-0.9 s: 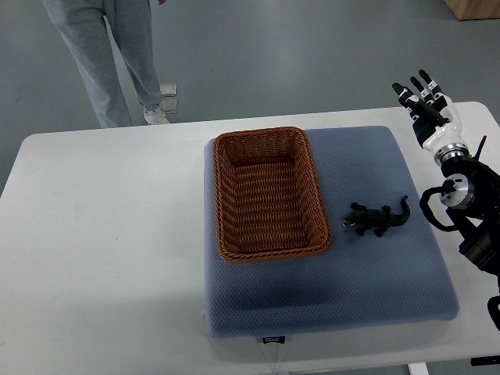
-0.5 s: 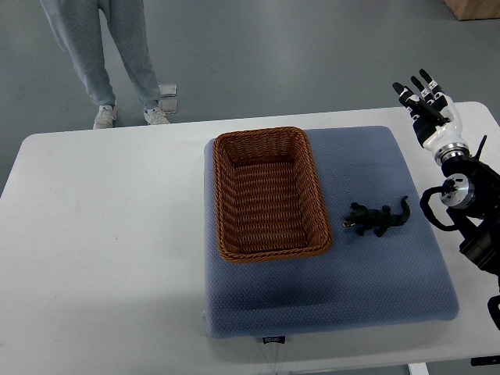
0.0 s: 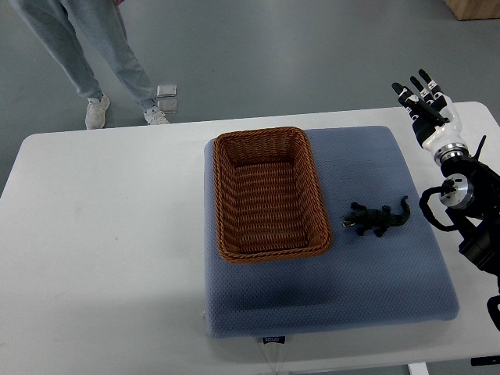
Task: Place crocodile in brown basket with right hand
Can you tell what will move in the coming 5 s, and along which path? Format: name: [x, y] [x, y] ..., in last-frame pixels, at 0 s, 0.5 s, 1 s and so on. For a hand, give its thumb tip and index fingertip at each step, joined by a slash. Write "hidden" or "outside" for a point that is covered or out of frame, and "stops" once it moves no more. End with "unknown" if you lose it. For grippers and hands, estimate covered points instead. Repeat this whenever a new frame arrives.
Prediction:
dark toy crocodile: [377, 218] [377, 218] [377, 218] [377, 218] [377, 218] [377, 218] [377, 218] [378, 219] [379, 221] [388, 203] [397, 180]
white and black robot hand: [394, 84]/[420, 70] [395, 84]/[423, 70] [404, 79]/[431, 64] [409, 86]/[431, 62] [401, 143]/[392, 98] [416, 194]/[382, 146] [417, 225]/[376, 180] [404, 235]/[366, 197] [403, 232]/[372, 211] [411, 214]/[382, 195] [420, 192]/[393, 171]

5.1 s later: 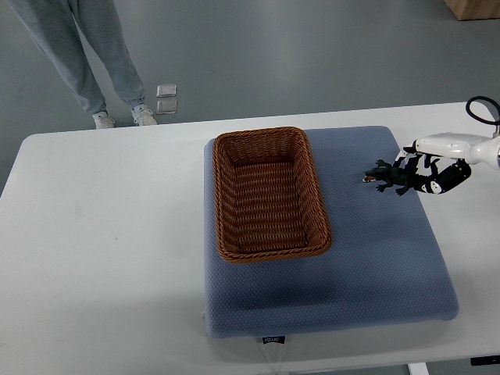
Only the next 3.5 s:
dark toy crocodile: [399, 176] [338, 153] [263, 184] [258, 200] [269, 202] stops
white and black robot hand: [422, 188]/[395, 167] [361, 165]/[332, 142] [288, 194]/[257, 171] [283, 198]/[247, 173] [292, 176]/[248, 132] [333, 75]/[340, 14] [417, 60]/[441, 41] [420, 75]/[446, 59]

